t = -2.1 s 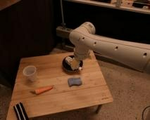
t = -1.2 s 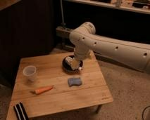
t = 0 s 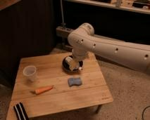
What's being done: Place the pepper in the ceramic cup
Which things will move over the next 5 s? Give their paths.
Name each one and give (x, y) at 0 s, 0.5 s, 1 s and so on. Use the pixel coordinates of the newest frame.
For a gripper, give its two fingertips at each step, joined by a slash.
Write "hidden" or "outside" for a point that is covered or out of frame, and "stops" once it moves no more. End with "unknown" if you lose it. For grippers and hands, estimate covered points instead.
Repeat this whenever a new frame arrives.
robot's right gripper: (86, 59)/(72, 69) (69, 63)/(62, 80) (61, 68)/(57, 87) (52, 70)/(51, 89) (37, 76)/(40, 94) (36, 82)/(40, 99) (35, 85)/(38, 101) (35, 86)/(38, 101) (35, 87)/(38, 102) (36, 88)/(38, 102) (35, 91)/(36, 100)

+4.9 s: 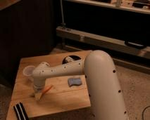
orange carrot-shaped pepper: (43, 92) (43, 92) (43, 92) (43, 92) (44, 92) (44, 90) (42, 78) (31, 65) (19, 66) (16, 72) (22, 74)
robot's right gripper: (35, 91)/(37, 100) (35, 92)/(37, 101) (36, 90)/(39, 102) (37, 90)/(41, 103) (38, 95)/(40, 100) (38, 93)/(39, 95) (35, 79)/(35, 81) (21, 66)/(22, 68) (7, 69)/(7, 71) (7, 75)/(7, 77) (12, 76)/(12, 78)

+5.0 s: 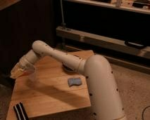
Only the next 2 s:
orange carrot-shaped pepper: (22, 74) (22, 73) (24, 71) (25, 71) (26, 71)
robot's right gripper: (12, 76)/(12, 78) (13, 75)/(13, 77) (14, 73)/(15, 75) (17, 70)/(17, 78) (19, 67)/(19, 80)

